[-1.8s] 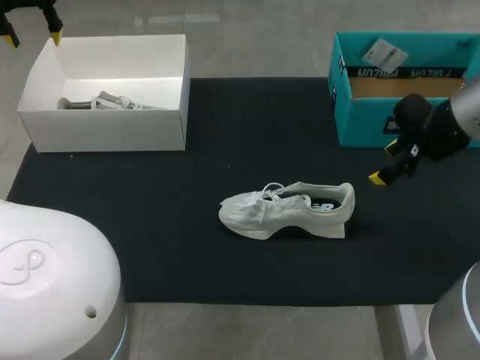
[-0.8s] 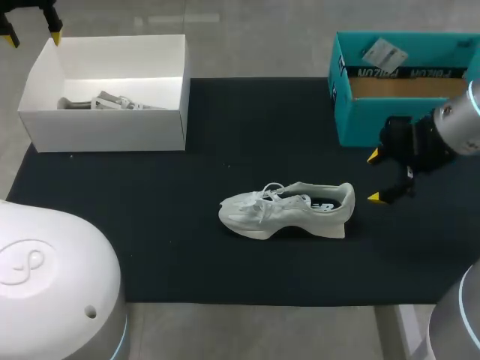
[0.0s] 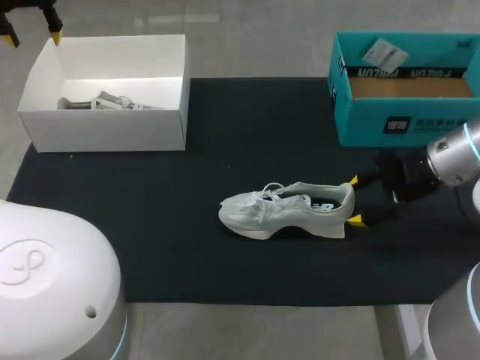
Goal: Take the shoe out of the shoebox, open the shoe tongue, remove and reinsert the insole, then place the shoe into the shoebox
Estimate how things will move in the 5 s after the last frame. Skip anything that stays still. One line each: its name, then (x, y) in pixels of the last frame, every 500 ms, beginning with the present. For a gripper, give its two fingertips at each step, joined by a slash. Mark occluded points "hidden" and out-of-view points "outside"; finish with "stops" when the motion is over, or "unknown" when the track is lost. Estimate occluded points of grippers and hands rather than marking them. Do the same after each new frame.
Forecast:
robot's left gripper: (56, 44)/(19, 46) (56, 44)/(19, 46) (56, 44)/(19, 46) (56, 44)/(19, 46) (58, 44)/(20, 46) (80, 42)/(43, 56) (108, 42)/(78, 65) (119, 42)/(90, 64) (124, 46)/(97, 68) (140, 54)/(130, 76) (185, 80)/(197, 102)
robot's right gripper: (352, 223)/(350, 193) (338, 229)/(336, 200) (331, 232)/(328, 206) stops

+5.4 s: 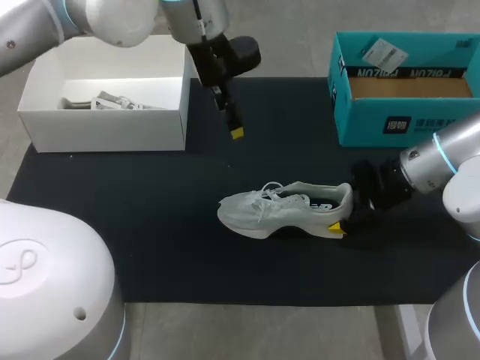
robot's left gripper: (223, 110)/(236, 133) (248, 126)/(260, 149) (248, 125)/(262, 148) (252, 125)/(283, 143) (258, 161)/(298, 170) (265, 180)/(304, 187) (279, 186)/(317, 195) (280, 179)/(316, 191) (279, 185)/(315, 197) (268, 189)/(303, 202) (267, 190)/(289, 194)

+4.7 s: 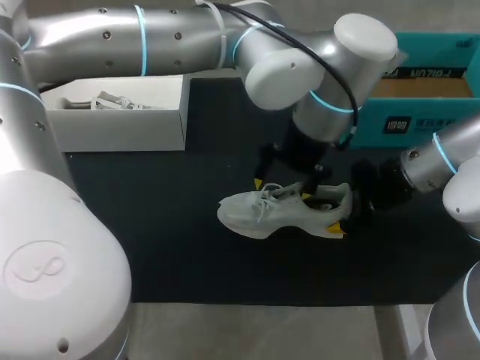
robot's left gripper: (261, 187)/(298, 197) (275, 193)/(287, 195) (276, 190)/(277, 190) (259, 188)/(260, 188) (259, 193)/(259, 193) (255, 201)/(255, 201) (237, 201)/(238, 201) (227, 210)/(227, 210) (225, 209)/(240, 209) (216, 192)/(254, 194) (226, 167)/(257, 182)

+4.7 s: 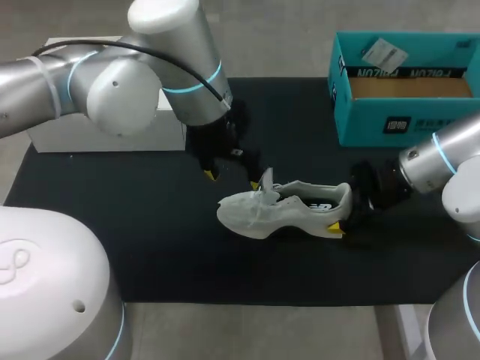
robot's left gripper: (218, 180)/(254, 187) (234, 163)/(260, 184) (257, 161)/(260, 174) (266, 167)/(266, 167) (267, 166)/(267, 166) (289, 167)/(289, 167) (300, 174)/(300, 174) (308, 178)/(308, 178) (316, 199)/(316, 199) (313, 208)/(313, 208) (304, 215)/(304, 215)

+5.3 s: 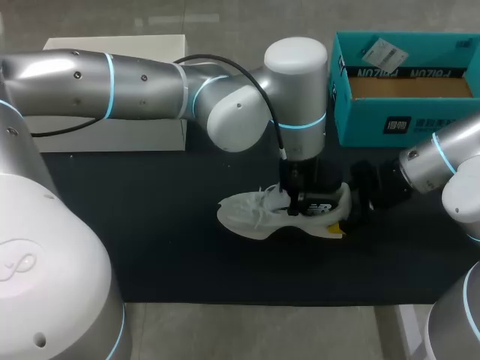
robot's left gripper: (299, 220)/(299, 220) (300, 220)/(300, 220) (299, 224)/(299, 224) (301, 221)/(301, 221) (301, 225)/(301, 225) (304, 222)/(303, 225) (303, 218)/(303, 227) (300, 213)/(302, 221) (301, 219)/(301, 219) (306, 202)/(306, 202) (302, 206)/(302, 206)

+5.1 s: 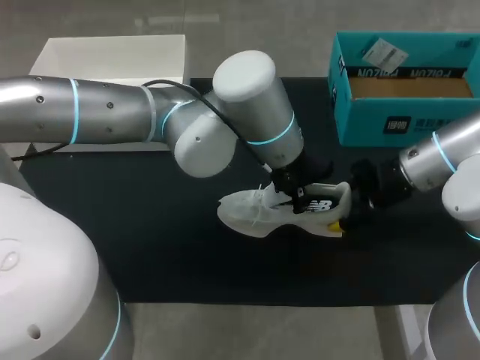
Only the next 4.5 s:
black and blue insole: (287, 210) (287, 210) (287, 211) (287, 211) (287, 211) (287, 211) (287, 211) (288, 209) (290, 205) (294, 197)
robot's left gripper: (305, 208)/(305, 208) (309, 205)/(309, 205) (302, 211)/(302, 220) (300, 208)/(299, 226) (299, 199)/(300, 228) (297, 211)/(298, 222) (298, 216)/(298, 216) (301, 211)/(301, 211) (296, 200)/(296, 200) (302, 192)/(302, 192)

